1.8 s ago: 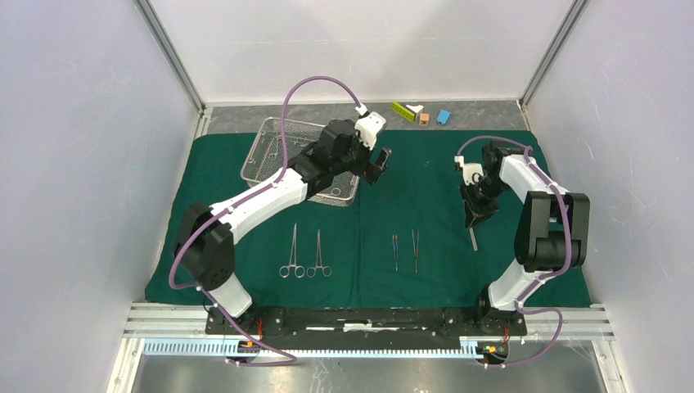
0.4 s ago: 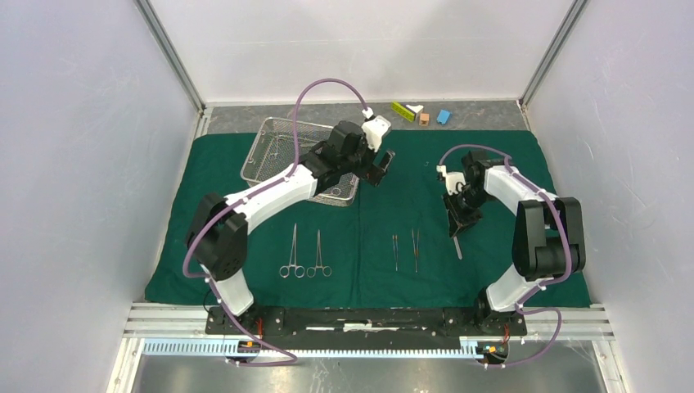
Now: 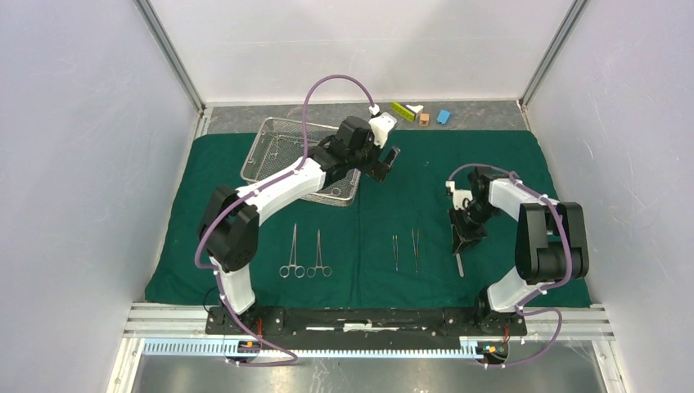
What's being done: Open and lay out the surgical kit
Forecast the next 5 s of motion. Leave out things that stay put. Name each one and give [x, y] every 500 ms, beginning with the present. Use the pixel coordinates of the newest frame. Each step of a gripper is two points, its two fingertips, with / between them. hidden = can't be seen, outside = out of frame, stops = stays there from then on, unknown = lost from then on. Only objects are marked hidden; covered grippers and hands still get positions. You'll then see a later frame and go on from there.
robot's left gripper: [367, 152]/[390, 169] [367, 153]/[390, 170] [367, 153]/[390, 170] [367, 154]/[389, 171] [367, 154]/[389, 171] [367, 154]/[389, 171] [368, 155]/[390, 172] [344, 149]/[369, 160] [300, 137]/[324, 149] [305, 137]/[318, 149] [311, 142]/[321, 151]
robot's right gripper: [454, 251]/[456, 251] [457, 242]/[459, 242] [456, 241]/[458, 241] [456, 243]/[458, 242] [456, 242]/[458, 242] [455, 242]/[459, 242] [455, 241]/[460, 241] [443, 203]/[462, 199] [431, 185]/[449, 174] [428, 189]/[445, 178] [429, 190]/[444, 179]

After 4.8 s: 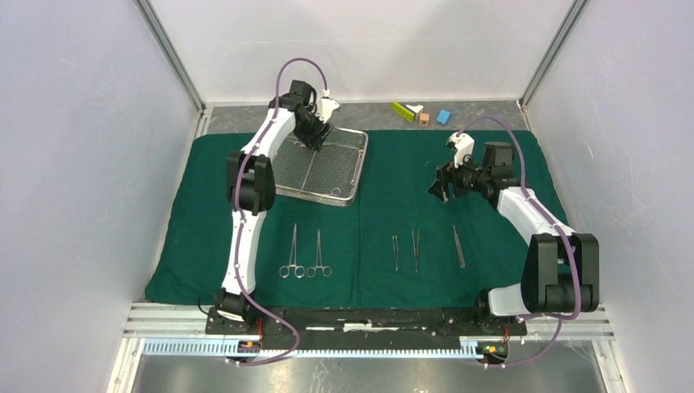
slim steel scalpel handle: [308, 147] [307, 147] [307, 148] [315, 152] [318, 154] stops
robot's left gripper: [309, 140]/[320, 150] [310, 142]/[319, 149] [311, 145]/[314, 148] [312, 155]/[312, 155] [310, 150]/[317, 158] [316, 153]/[322, 160] [317, 153]/[321, 158] [320, 154]/[321, 154] [323, 153]/[323, 153] [330, 153]/[334, 159] [337, 156]/[340, 161]

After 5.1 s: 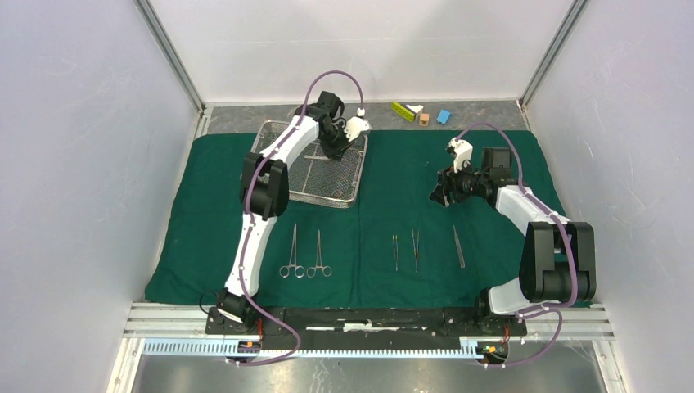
robot's left gripper: [338, 157]/[339, 159] [339, 159]/[339, 159] [336, 151]/[336, 151] [337, 145]/[338, 146] [326, 154]/[332, 163] [325, 155]/[329, 160] [326, 158]/[326, 158] [327, 156]/[327, 156] [324, 150]/[327, 153] [316, 163]/[323, 170] [318, 167]/[319, 168]

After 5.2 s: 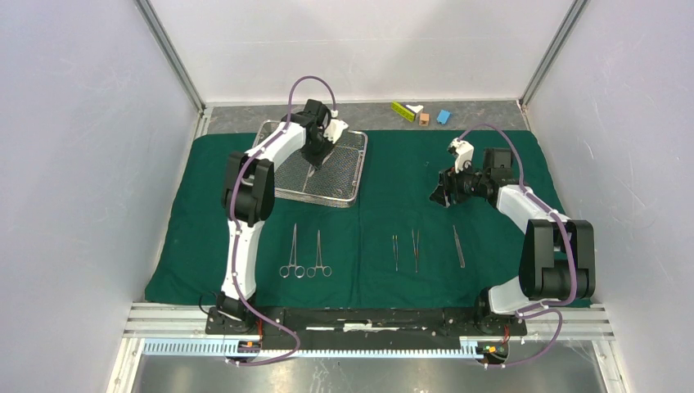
robot's left gripper: [318, 167]/[318, 167] [319, 162]/[319, 162] [323, 145]/[330, 150] [327, 154]/[333, 158] [330, 157]/[330, 157] [333, 154]/[333, 154] [334, 148]/[339, 151] [336, 155]/[338, 157] [337, 156]/[337, 156] [337, 147]/[337, 147] [338, 144]/[338, 144]

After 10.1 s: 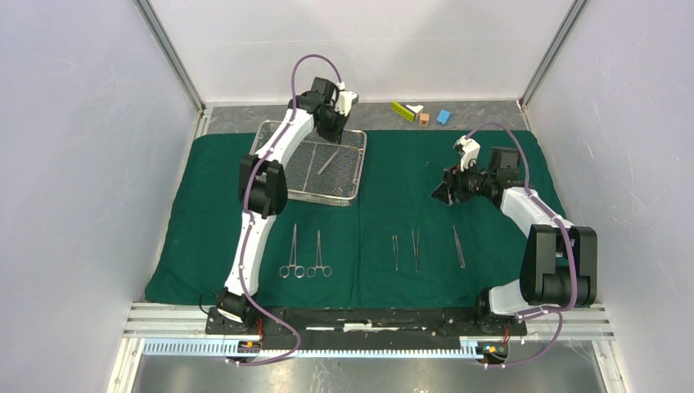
robot's left gripper: [341, 143]/[341, 143] [342, 138]/[342, 138] [340, 147]/[346, 150] [342, 149]/[342, 149] [345, 149]/[345, 149] [345, 145]/[345, 145] [335, 141]/[335, 141] [326, 160]/[337, 162] [327, 168]/[339, 172] [332, 166]/[333, 166] [333, 164]/[333, 164]
robot's right gripper: [432, 194]/[445, 186] [433, 193]/[445, 186] [433, 193]/[445, 186] [433, 193]/[445, 186] [421, 188]/[432, 182] [355, 165]/[365, 157] [338, 158]/[347, 152] [336, 160]/[345, 154] [345, 165]/[351, 159] [349, 168]/[355, 162] [352, 164]/[359, 157]

